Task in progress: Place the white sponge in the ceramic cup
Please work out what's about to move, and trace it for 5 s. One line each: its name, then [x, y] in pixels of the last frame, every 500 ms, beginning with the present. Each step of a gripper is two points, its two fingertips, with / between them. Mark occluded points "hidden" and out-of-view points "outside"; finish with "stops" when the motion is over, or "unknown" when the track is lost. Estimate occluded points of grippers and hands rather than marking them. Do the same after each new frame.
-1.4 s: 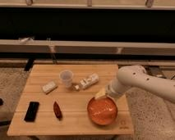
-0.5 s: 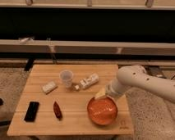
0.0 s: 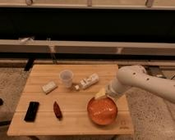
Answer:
robot's right gripper: [96, 97]/[114, 99] [96, 97]/[114, 99] [96, 98]/[114, 99] [84, 102]/[102, 100] [62, 108]/[82, 102] [48, 109]/[66, 99] [40, 110]/[55, 97] [36, 106]/[52, 93] [36, 105]/[52, 93] [37, 104]/[52, 91] [36, 97]/[47, 83]

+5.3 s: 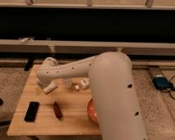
robot's right gripper: [37, 95]/[47, 81] [39, 93]/[47, 79] [40, 93]/[48, 80] [43, 92]/[50, 79] [43, 91]/[51, 78] [40, 89]/[48, 76] [38, 89]/[45, 75] [42, 92]/[48, 78] [44, 94]/[50, 80] [43, 94]/[49, 79] [41, 93]/[47, 78]

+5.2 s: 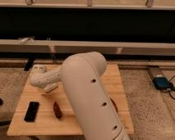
robot's right gripper: [41, 92]/[47, 78] [41, 92]/[47, 77] [43, 93]/[48, 78] [43, 94]/[47, 78] [43, 94]/[47, 78] [44, 94]/[47, 78] [45, 94]/[47, 79] [47, 92]/[49, 78] [46, 91]/[48, 76] [45, 90]/[46, 75] [47, 89]/[49, 75]

